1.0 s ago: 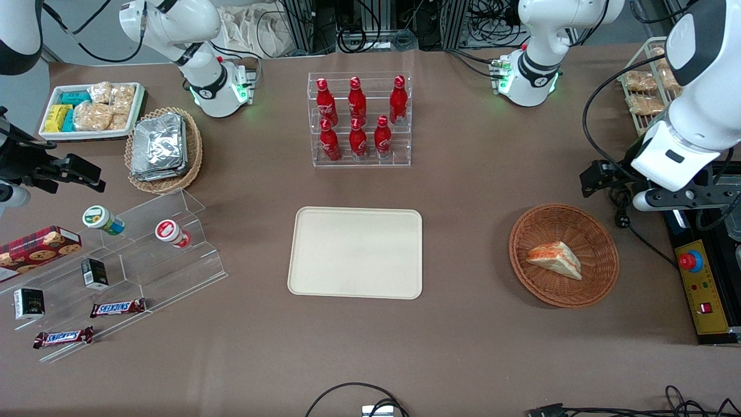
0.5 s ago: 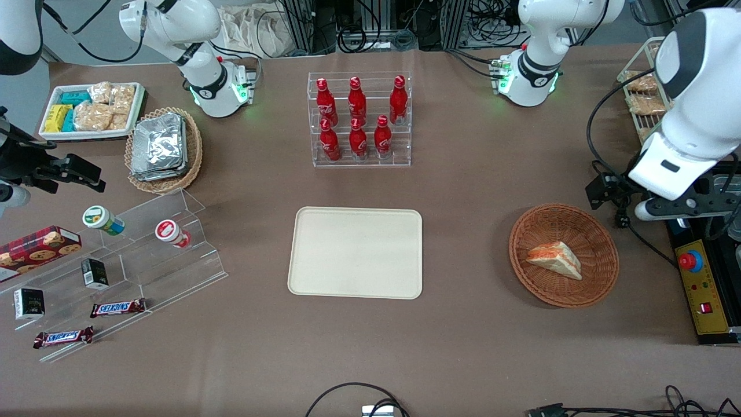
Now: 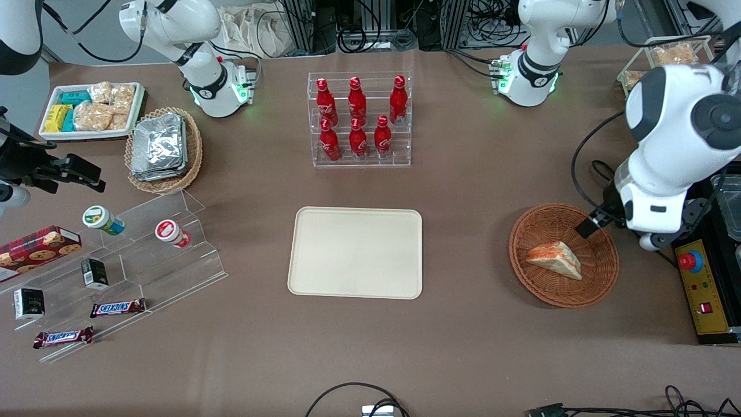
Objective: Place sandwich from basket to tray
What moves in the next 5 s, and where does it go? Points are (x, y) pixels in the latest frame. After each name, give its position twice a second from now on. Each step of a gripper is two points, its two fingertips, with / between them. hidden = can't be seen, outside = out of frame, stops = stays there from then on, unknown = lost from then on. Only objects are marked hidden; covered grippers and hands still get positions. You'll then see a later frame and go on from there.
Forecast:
wedge sandwich: (555, 259) (555, 259) (555, 259) (555, 259) (558, 259) (541, 258) (487, 254) (435, 251) (416, 268) (402, 280) (400, 274)
gripper: (581, 234)/(611, 209) (565, 259)/(580, 227) (563, 266)/(572, 236) (558, 268)/(565, 238) (553, 262)/(559, 247) (566, 253)/(573, 246) (542, 234)/(551, 233) (438, 225)/(446, 226) (407, 261)/(413, 262) (400, 263)/(407, 264) (397, 260)/(403, 260)

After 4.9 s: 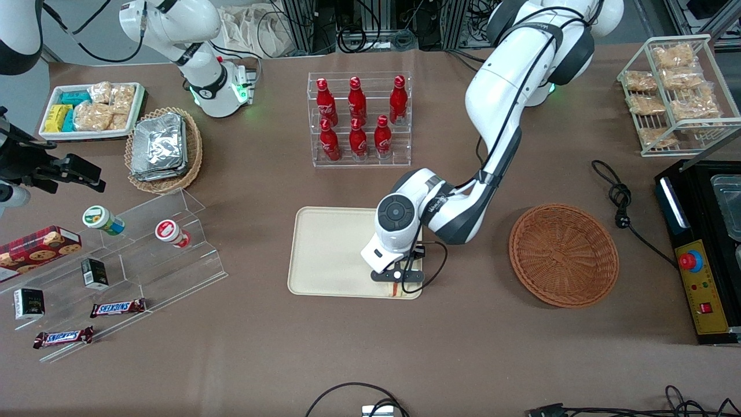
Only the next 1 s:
gripper: (397, 260)/(403, 260) (392, 265)/(412, 265) (398, 265)/(436, 264)

